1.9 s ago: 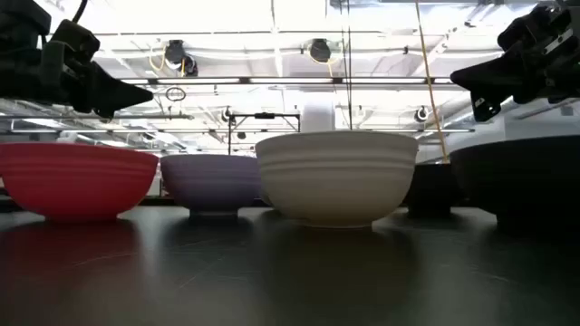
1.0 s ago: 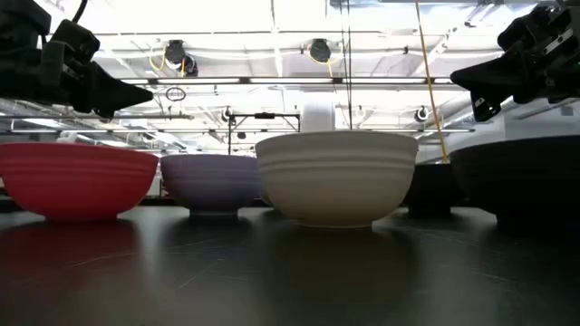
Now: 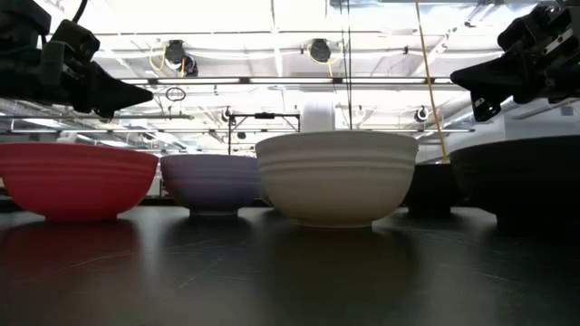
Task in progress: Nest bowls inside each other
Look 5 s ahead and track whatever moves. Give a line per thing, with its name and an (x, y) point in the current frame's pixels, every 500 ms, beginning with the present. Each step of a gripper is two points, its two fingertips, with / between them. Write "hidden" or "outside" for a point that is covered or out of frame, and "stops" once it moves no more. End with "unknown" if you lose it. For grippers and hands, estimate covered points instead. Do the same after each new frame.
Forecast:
left gripper: (152, 93)/(152, 98) (152, 93)/(152, 98) (152, 93)/(152, 98) (152, 92)/(152, 96) (153, 85)/(153, 90) (154, 78)/(154, 82) (152, 70)/(152, 75) (151, 68)/(151, 73) (151, 73)/(151, 77) stops
right gripper: (450, 75)/(451, 80) (450, 75)/(451, 80) (450, 75)/(451, 80) (450, 75)/(451, 80) (451, 68)/(451, 73) (448, 62)/(448, 67) (440, 72)/(440, 76) (428, 94)/(428, 98) (419, 96)/(419, 101) (427, 120)/(429, 124) (421, 124)/(427, 129)

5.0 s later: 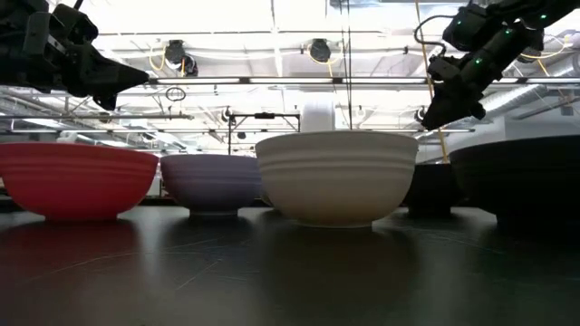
dark gray bowl: (429, 187) (429, 187) (429, 187) (429, 187) (429, 187) (429, 187) (411, 184) (388, 109) (405, 58) (401, 54) (407, 42)
right gripper: (421, 124)/(427, 129) (439, 130)/(450, 137) (442, 148)/(456, 152) (444, 165)/(460, 166) (442, 175)/(458, 176) (443, 177)/(449, 177) (420, 177)/(424, 178) (398, 115)/(401, 118) (416, 72)/(418, 75) (415, 73)/(416, 77) (418, 63)/(419, 67)

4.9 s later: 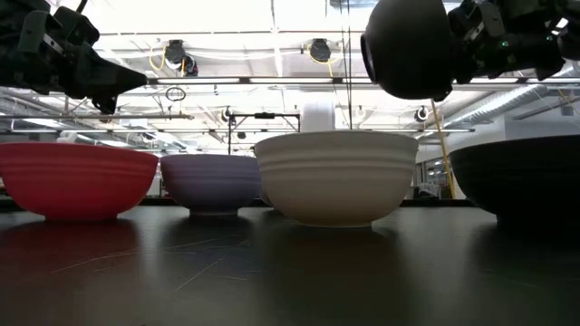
dark gray bowl: (408, 46) (402, 26) (394, 14) (370, 21) (343, 38) (342, 47) (338, 53) (330, 71) (330, 97) (331, 99) (332, 102)
right gripper: (420, 66)/(421, 71) (408, 50)/(409, 54) (395, 41)/(396, 45) (372, 47)/(374, 52) (348, 62)/(350, 65) (346, 69)/(347, 72) (343, 72)/(344, 76) (335, 87)/(336, 91) (333, 107)/(334, 111) stops

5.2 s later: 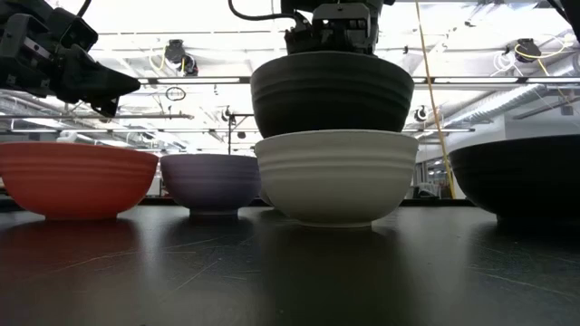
dark gray bowl: (333, 104) (334, 112) (335, 124) (336, 138) (336, 140) (335, 142) stops
right gripper: (333, 111)/(334, 115) (333, 116)/(333, 120) (330, 126)/(331, 129) (329, 137)/(330, 140) (330, 139)/(331, 144) (331, 142)/(332, 147) (331, 139)/(332, 145) (328, 116)/(329, 124) (325, 93)/(327, 103) (317, 70)/(320, 78) (317, 42)/(321, 48)

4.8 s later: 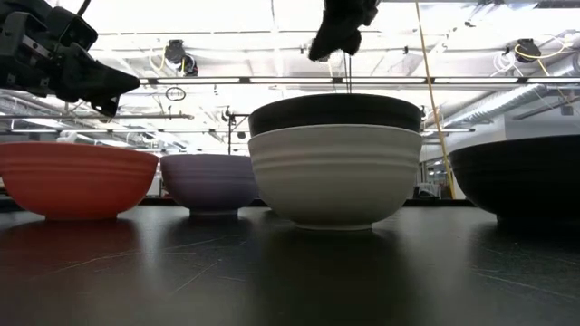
left gripper: (140, 81)/(140, 86) (140, 81)/(140, 86) (140, 81)/(140, 86) (140, 81)/(140, 86) (141, 79)/(141, 84) (149, 79)/(149, 84) (157, 80)/(157, 85) (152, 83)/(152, 91) (148, 84)/(148, 106) (117, 106)/(114, 126) (102, 126)/(101, 140)
right gripper: (309, 54)/(313, 60) (330, 24)/(334, 30) (394, 14)/(395, 19) (428, 43)/(429, 48) (435, 59)/(436, 64) (440, 76)/(440, 81) (440, 85)/(440, 89) (440, 89)/(441, 93) (440, 92)/(441, 96) (441, 95)/(442, 100) (442, 97)/(443, 101)

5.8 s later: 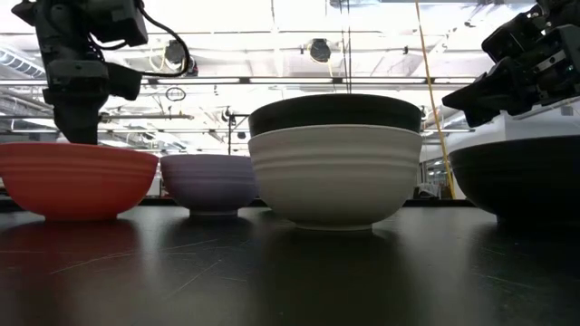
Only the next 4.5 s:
red bowl: (77, 180) (77, 180) (77, 180) (83, 164) (101, 122) (123, 76) (144, 59) (158, 41) (168, 12) (219, 1)
left gripper: (87, 156)/(90, 160) (82, 168)/(87, 171) (84, 171)/(88, 173) (88, 156)/(90, 158) (96, 117)/(98, 120) (109, 82)/(110, 86) (125, 83)/(124, 87) (142, 71)/(142, 75) (164, 44)/(164, 48) (216, 31)/(216, 36)

